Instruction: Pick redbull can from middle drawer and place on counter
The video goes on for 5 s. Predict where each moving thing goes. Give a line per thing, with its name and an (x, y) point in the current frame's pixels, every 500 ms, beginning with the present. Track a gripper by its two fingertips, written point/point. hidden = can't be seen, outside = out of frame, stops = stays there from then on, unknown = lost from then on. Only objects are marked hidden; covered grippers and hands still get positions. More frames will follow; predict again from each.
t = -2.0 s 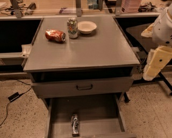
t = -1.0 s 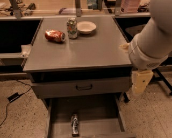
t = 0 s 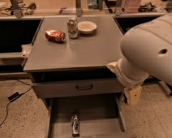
robot gripper: (107, 65)/(131, 104) (105, 77)/(134, 109) (103, 88)/(136, 114) (89, 97)/(121, 114) (84, 101)/(114, 115) (78, 106)/(108, 116) (71, 111)/(102, 117) (71, 120)/(100, 122) (70, 121)/(99, 122) (70, 122)/(98, 121) (69, 122)/(97, 121)

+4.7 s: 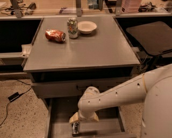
silver Red Bull can: (75, 125) (75, 125) (75, 125) (75, 125) (76, 125) (77, 126) (76, 126) (76, 126) (77, 125) (75, 120) (77, 119)
robot gripper: (70, 122)/(98, 121) (68, 122)/(96, 120) (67, 121)/(94, 121) (68, 122)/(91, 122) (71, 123)/(86, 124) (72, 124)/(82, 124) (71, 124)/(80, 123) (71, 123)/(79, 122) (72, 121)/(78, 119) (69, 117)/(75, 115) (71, 115)/(76, 113)

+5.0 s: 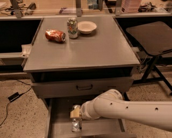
silver Red Bull can: (77, 119) (77, 109) (77, 100) (78, 101) (80, 96) (90, 79) (95, 59) (98, 42) (97, 32) (98, 25) (97, 24)
robot gripper: (71, 115)/(76, 113) (71, 106)/(75, 103) (70, 97)/(75, 94) (71, 98)/(75, 94) (72, 94)/(77, 90) (82, 76)/(86, 72) (88, 57)/(92, 53) (91, 39)/(94, 37) (90, 29)/(94, 27) (92, 23)/(96, 20) (90, 23)/(97, 19)

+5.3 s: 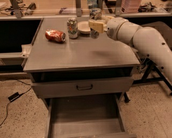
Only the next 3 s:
silver Red Bull can: (95, 23) (93, 26) (91, 31) (88, 37) stops
robot gripper: (89, 23)/(98, 18) (87, 26)/(97, 21) (86, 31)/(95, 26) (83, 36)/(93, 32) (83, 37)/(93, 32) (86, 37)/(100, 31) (92, 40)/(116, 29)

